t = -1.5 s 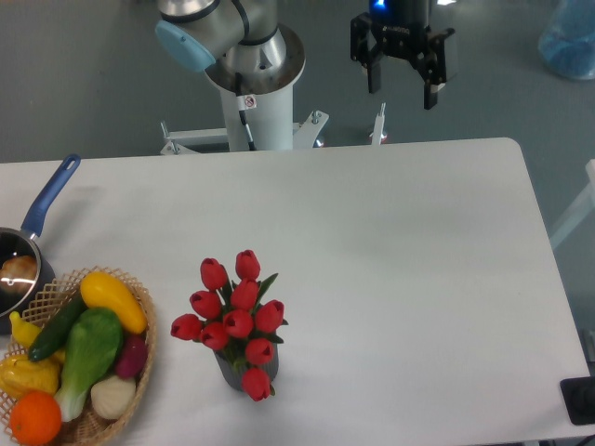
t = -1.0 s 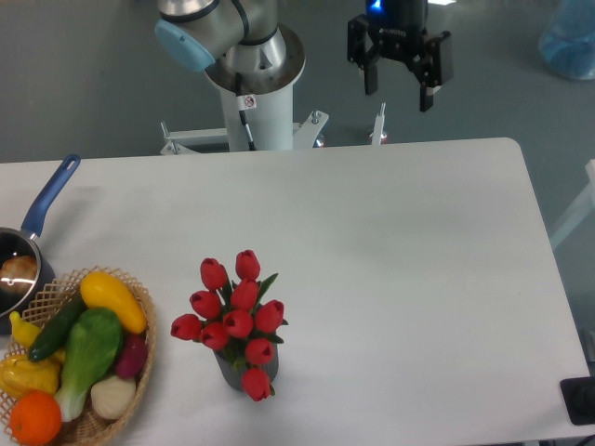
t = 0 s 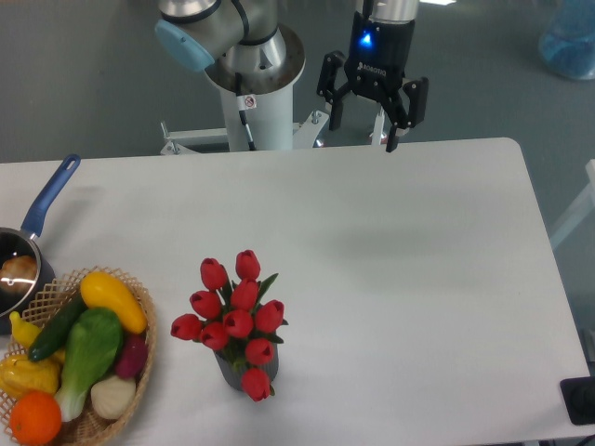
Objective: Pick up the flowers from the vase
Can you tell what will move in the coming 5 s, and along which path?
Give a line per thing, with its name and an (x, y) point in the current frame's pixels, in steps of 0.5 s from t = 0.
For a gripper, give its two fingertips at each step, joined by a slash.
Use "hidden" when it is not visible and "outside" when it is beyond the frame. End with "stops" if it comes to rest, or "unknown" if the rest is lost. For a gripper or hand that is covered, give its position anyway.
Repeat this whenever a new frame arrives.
gripper: (388, 149)/(336, 130) (385, 154)/(333, 134) (385, 167)/(332, 145) (388, 178)/(336, 155) (358, 226)/(306, 202) (341, 261)/(290, 236) (319, 284)/(267, 254) (311, 295)/(259, 261) (299, 304)/(251, 269) (279, 317)/(235, 279) (270, 319)/(227, 278)

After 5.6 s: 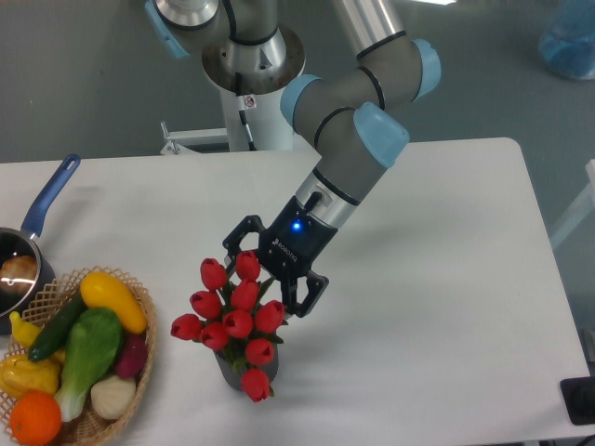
red tulip bouquet: (235, 321) (235, 321) (235, 321) (235, 321) (235, 321) (235, 321) (232, 319) (228, 322) (227, 321) (233, 308) (238, 295)
gripper: (267, 324)/(224, 283) (269, 328)/(226, 286) (270, 337)/(228, 295) (270, 340)/(228, 298) (262, 348)/(220, 304) (257, 346)/(221, 308) (252, 344)/(224, 315) (239, 340)/(220, 319) (241, 339)/(222, 319) (245, 334)/(225, 312) (249, 317)/(228, 296)

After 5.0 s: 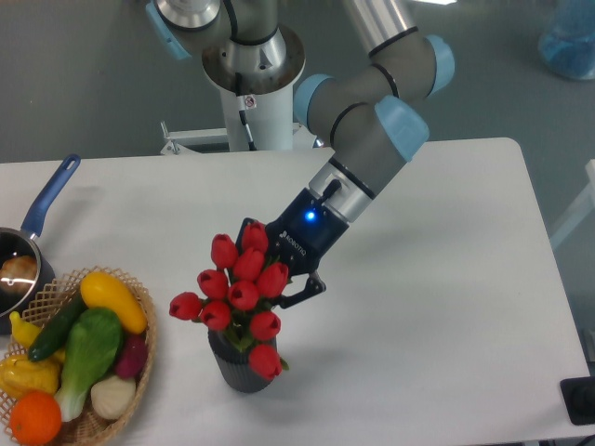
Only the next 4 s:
red tulip bouquet: (238, 295) (246, 278) (250, 257) (252, 233) (262, 219) (309, 201) (373, 183) (408, 172) (412, 169)
gripper: (249, 317)/(228, 296) (256, 303)/(234, 281) (254, 289)/(230, 267) (254, 265)/(228, 242) (261, 261)/(233, 237) (296, 246)/(266, 223) (368, 223)/(336, 205) (389, 211)/(356, 193) (393, 210)/(360, 193)

